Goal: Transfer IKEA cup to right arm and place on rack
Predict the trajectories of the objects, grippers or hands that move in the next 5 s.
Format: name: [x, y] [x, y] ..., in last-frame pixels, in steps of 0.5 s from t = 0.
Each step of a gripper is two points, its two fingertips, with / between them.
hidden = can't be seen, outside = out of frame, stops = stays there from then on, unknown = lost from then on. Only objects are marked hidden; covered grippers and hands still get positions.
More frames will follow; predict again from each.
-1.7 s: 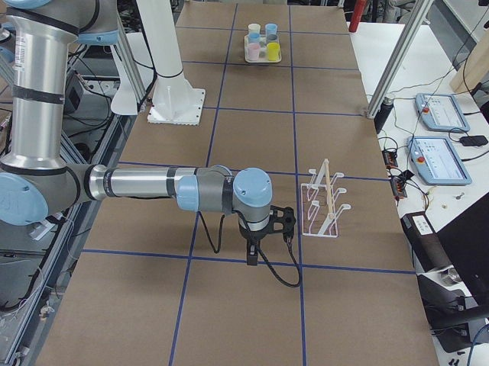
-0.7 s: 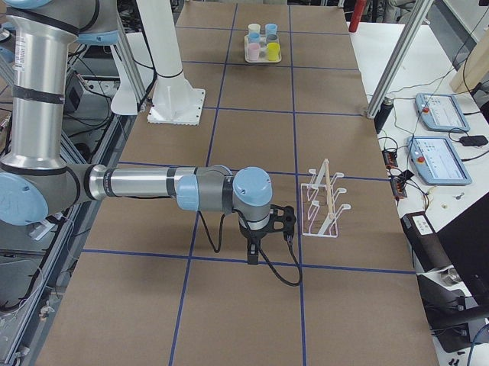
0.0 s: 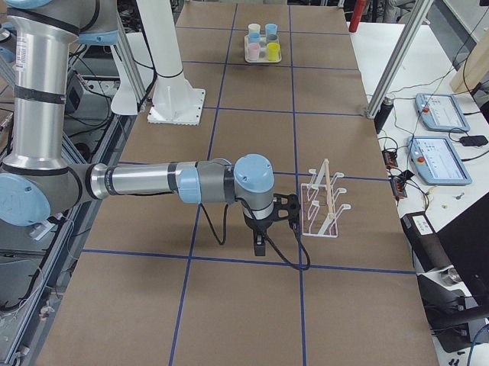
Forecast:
light blue cup: [271, 31] [271, 31] [271, 31] [271, 31] [271, 31] [271, 31] [271, 31] [271, 31] [271, 31] [272, 31] [278, 23]
robot's left gripper: outside outside outside outside outside/[282, 0] [286, 5]/[277, 12] [284, 16]/[276, 23] [282, 21]/[274, 27] [279, 26]/[273, 31] [276, 29]/[275, 31] [278, 29]/[277, 29]
robot's right gripper: [263, 221]/[263, 248] [271, 196]/[277, 222] [274, 169]/[283, 193] [269, 153]/[279, 175] [270, 143]/[277, 164] [270, 135]/[276, 155] stops

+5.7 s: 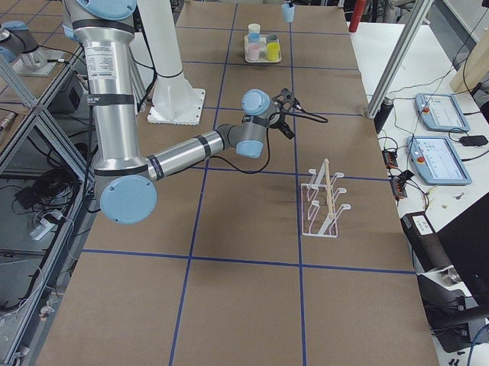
light blue cup: [288, 12] [279, 20] [271, 29] [263, 38] [261, 55] [259, 61] [257, 65] [255, 68] stops
robot's left gripper: [291, 9]/[291, 9] [284, 7]/[283, 7] [270, 20]/[270, 19] [265, 42]/[265, 42] [263, 57]/[263, 56] [260, 63]/[260, 62] [258, 67]/[258, 67] [258, 69]/[258, 69] stops
robot's right gripper: [278, 119]/[291, 134] [274, 109]/[288, 122] [260, 87]/[274, 98] [249, 78]/[264, 86] [246, 77]/[262, 84] [247, 73]/[262, 80] stops

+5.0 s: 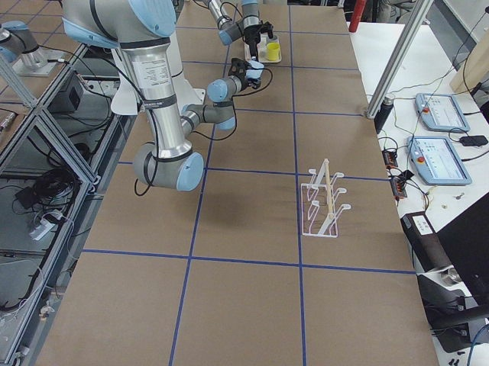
light blue cup: [254, 72] [261, 78] [270, 84] [289, 107] [308, 134] [325, 154] [340, 168] [349, 179] [345, 185] [345, 187] [345, 189]
robot's left gripper: [256, 71]/[255, 68] [268, 61]/[265, 55] [283, 45]/[278, 43] [291, 25]/[285, 26] stops
robot's right gripper: [248, 75]/[259, 80] [249, 75]/[261, 80] [262, 89]/[273, 93] [280, 110]/[291, 112] [299, 141]/[315, 138] [328, 164]/[347, 156] [347, 172]/[366, 163] [343, 185]/[361, 178] [339, 190]/[357, 183] [339, 192]/[356, 185] [339, 194]/[356, 188]

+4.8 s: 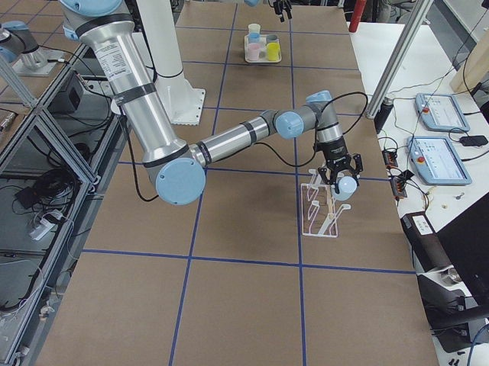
light blue cup: [345, 188] [345, 190] [345, 190] [343, 193] [342, 197] stops
robot's left gripper: [290, 21]/[283, 24] [290, 21]/[283, 24] [290, 21]/[283, 24] [290, 21]/[283, 24] [290, 21]/[283, 24] [292, 19]/[285, 24] [291, 21]/[284, 28] [284, 30]/[277, 37] [279, 33]/[272, 40] [276, 39]/[274, 41] [279, 36]/[278, 37]
robot's right gripper: [339, 193]/[356, 186] [339, 195]/[356, 188] [340, 195]/[356, 187] [337, 194]/[359, 183] [337, 186]/[360, 175] [324, 164]/[348, 156] [305, 137]/[327, 138] [293, 122]/[311, 129] stops

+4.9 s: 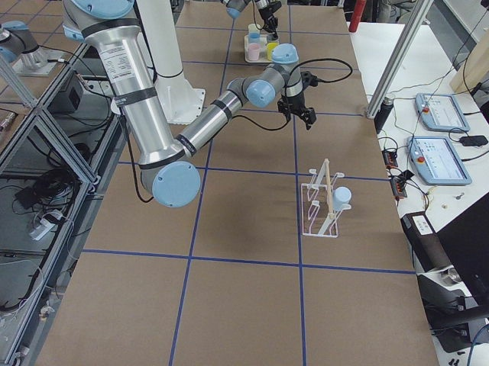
grey cup: [273, 40] [286, 25] [281, 27] [273, 33] [264, 48] [264, 58] [265, 66] [263, 69] [261, 71] stops
robot's left gripper: [277, 39]/[276, 39] [290, 21]/[290, 21] [289, 16]/[289, 16] [276, 35]/[275, 35] [265, 50]/[265, 50] [267, 60]/[267, 60] [268, 67]/[268, 67] [266, 70]/[266, 69] [264, 69]/[264, 69] [263, 74]/[263, 74] [262, 75]/[262, 75]
robot's right gripper: [290, 121]/[308, 128] [285, 118]/[303, 125] [279, 109]/[296, 116] [272, 99]/[288, 106] [263, 92]/[279, 98] [253, 86]/[268, 92] [249, 81]/[265, 87] [249, 79]/[265, 85] stops

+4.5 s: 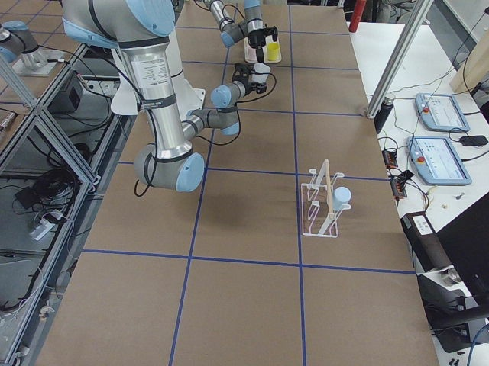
grey cup: [260, 74] [259, 74] [258, 73] [258, 75] [263, 80] [277, 90] [292, 100] [309, 112] [327, 123] [337, 136] [343, 150]
robot's left gripper: [263, 74]/[263, 74] [262, 75]/[262, 75] [262, 75]/[262, 75] [262, 75]/[262, 74] [265, 70]/[263, 65] [277, 52]/[273, 50] [283, 32]/[277, 33] [284, 17]/[277, 20] stops
robot's right gripper: [249, 78]/[265, 84] [250, 77]/[264, 83] [250, 76]/[264, 82] [250, 76]/[262, 80] [253, 85]/[264, 90] [266, 96]/[277, 100] [282, 104]/[293, 107] [299, 123]/[312, 121] [318, 132]/[336, 125] [329, 139]/[347, 132] [337, 154]/[354, 147]

